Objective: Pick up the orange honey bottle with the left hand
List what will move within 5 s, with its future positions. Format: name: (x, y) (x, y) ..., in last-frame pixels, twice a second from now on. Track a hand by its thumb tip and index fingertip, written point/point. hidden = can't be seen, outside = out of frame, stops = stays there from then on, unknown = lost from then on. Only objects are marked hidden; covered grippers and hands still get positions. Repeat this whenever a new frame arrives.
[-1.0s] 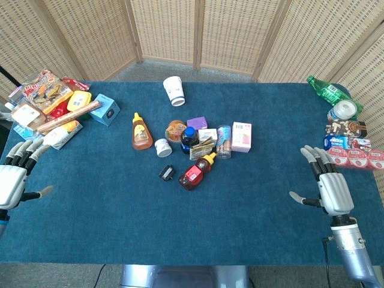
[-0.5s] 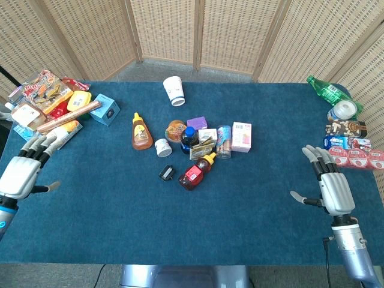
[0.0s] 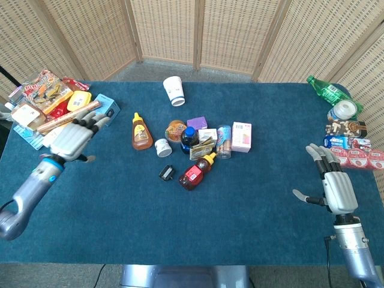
orange honey bottle: (141, 133) (141, 133) (141, 133) (142, 133) (125, 141) (125, 141) (126, 141) (127, 140) (120, 148) (108, 164) (106, 167)
left hand: (94, 158)/(109, 119) (125, 149)/(143, 113) (132, 151)/(152, 118) (130, 159)/(148, 127) (113, 168)/(130, 137) (107, 161)/(124, 130) (124, 158)/(143, 127) (120, 163)/(140, 132) (107, 176)/(128, 146) (96, 188)/(118, 159) (87, 180)/(117, 153)
right hand: (293, 191)/(306, 147) (297, 190)/(312, 146) (298, 188)/(315, 145) stops

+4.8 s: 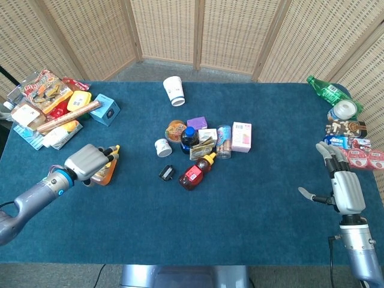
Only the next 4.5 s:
orange honey bottle: (106, 167) (106, 167) (106, 167) (106, 167) (106, 167) (107, 167) (108, 163) (106, 158) (106, 145) (109, 131)
left hand: (92, 185)/(118, 156) (80, 173)/(116, 148) (94, 176)/(121, 158) (100, 178)/(125, 165) (101, 180)/(125, 169) (103, 180)/(121, 173) (104, 176)/(120, 170) (105, 166)/(121, 160) (105, 153)/(121, 147) (107, 140)/(122, 132)

